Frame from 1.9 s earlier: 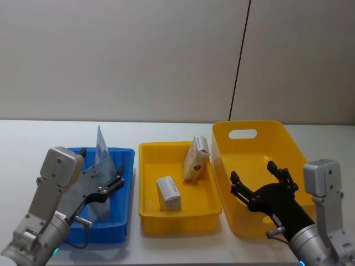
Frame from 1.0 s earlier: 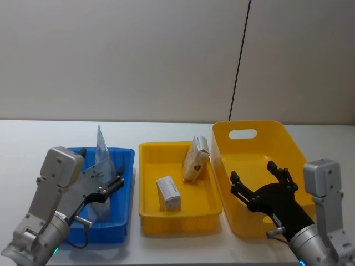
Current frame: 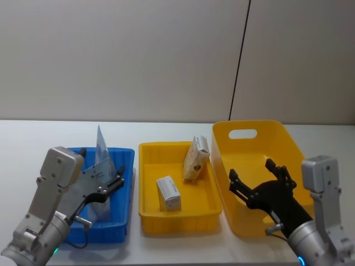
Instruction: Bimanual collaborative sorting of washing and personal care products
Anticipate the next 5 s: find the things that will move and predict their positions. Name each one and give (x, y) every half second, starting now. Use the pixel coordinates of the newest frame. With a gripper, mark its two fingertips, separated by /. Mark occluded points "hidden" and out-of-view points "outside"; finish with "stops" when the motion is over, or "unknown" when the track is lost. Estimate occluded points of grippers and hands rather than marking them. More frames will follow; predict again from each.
right gripper: (232, 172)/(269, 161) (213, 169)/(247, 160) (186, 173)/(217, 163) (166, 181)/(196, 168) (158, 186)/(187, 171) (155, 193)/(184, 177) (153, 196)/(181, 181) (156, 191)/(181, 177) (162, 184)/(177, 178) (164, 183)/(176, 178) (165, 181)/(176, 177)

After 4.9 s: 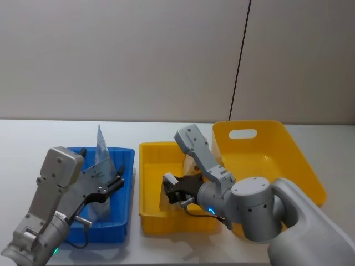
small white soap box: (171, 193) (172, 191) (175, 171) (205, 133) (261, 122) (263, 155) (263, 184) (252, 196) stops
left gripper: (84, 150)/(122, 167) (84, 150)/(122, 167) (84, 150)/(122, 167) (84, 150)/(122, 167) (84, 150)/(122, 167) (84, 150)/(122, 167) (84, 150)/(122, 167) (81, 149)/(120, 166) (73, 151)/(112, 166) (67, 163)/(106, 174) (64, 173)/(102, 182)
right gripper: (165, 182)/(176, 178) (165, 178)/(177, 175) (169, 156)/(181, 152) (199, 117)/(212, 114) (255, 108)/(267, 103) (262, 107)/(279, 100) (266, 107)/(291, 97) (263, 109)/(297, 95) stops

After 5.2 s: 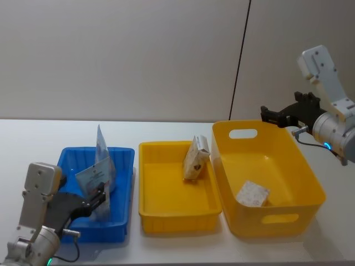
blue and white cleanser tube: (97, 192) (97, 192) (97, 192) (97, 192) (100, 192) (104, 192) (104, 192) (104, 192) (103, 192) (100, 189) (94, 181)
left gripper: (63, 177)/(101, 185) (77, 187)/(116, 191) (77, 188)/(116, 191) (80, 186)/(120, 189) (85, 186)/(120, 188) (92, 187)/(117, 187) (93, 188)/(115, 186) (93, 188)/(114, 186) (93, 188)/(114, 186) (88, 185)/(109, 182) (80, 177)/(101, 172)

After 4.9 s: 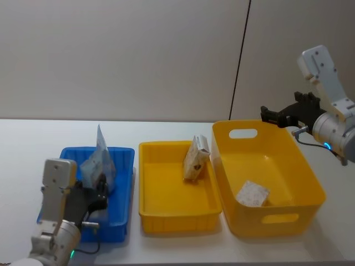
blue and white cleanser tube: (95, 185) (91, 166) (102, 146) (120, 129) (132, 117) (135, 117) (137, 120) (140, 121) (143, 121) (148, 119) (150, 118)
left gripper: (82, 181)/(103, 176) (76, 161)/(97, 154) (85, 142)/(107, 133) (103, 126)/(124, 114) (115, 115)/(136, 103) (119, 115)/(140, 103) (122, 118)/(143, 107) (124, 119)/(145, 108) (128, 119)/(148, 107) (133, 116)/(155, 105) (135, 115)/(158, 104)
right gripper: (263, 109)/(297, 95) (261, 108)/(295, 93) (249, 103)/(281, 86) (229, 102)/(257, 81) (209, 108)/(232, 83) (194, 121)/(210, 93) (184, 139)/(195, 108) (180, 143)/(191, 110) (175, 146)/(186, 112) (165, 146)/(177, 114) (155, 151)/(166, 119)

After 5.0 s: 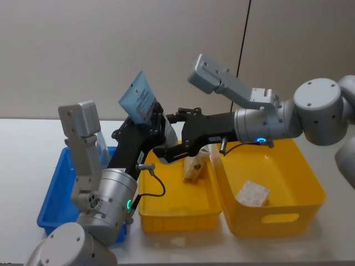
blue and white cleanser tube: (150, 118) (149, 116) (151, 118) (151, 119) (154, 118) (175, 107) (211, 91) (247, 90) (271, 102) (264, 105) (258, 107)
left gripper: (135, 115)/(158, 104) (135, 115)/(157, 103) (134, 115)/(158, 103) (130, 114)/(161, 102) (128, 111)/(166, 102) (129, 108)/(169, 102) stops
right gripper: (155, 151)/(166, 119) (153, 149)/(162, 123) (154, 144)/(162, 126) (154, 144)/(161, 127) (157, 140)/(165, 125) (177, 127)/(184, 114) (211, 110)/(219, 99) (246, 108)/(253, 98) (272, 118)/(277, 111) (266, 117)/(273, 109) (261, 117)/(269, 108)

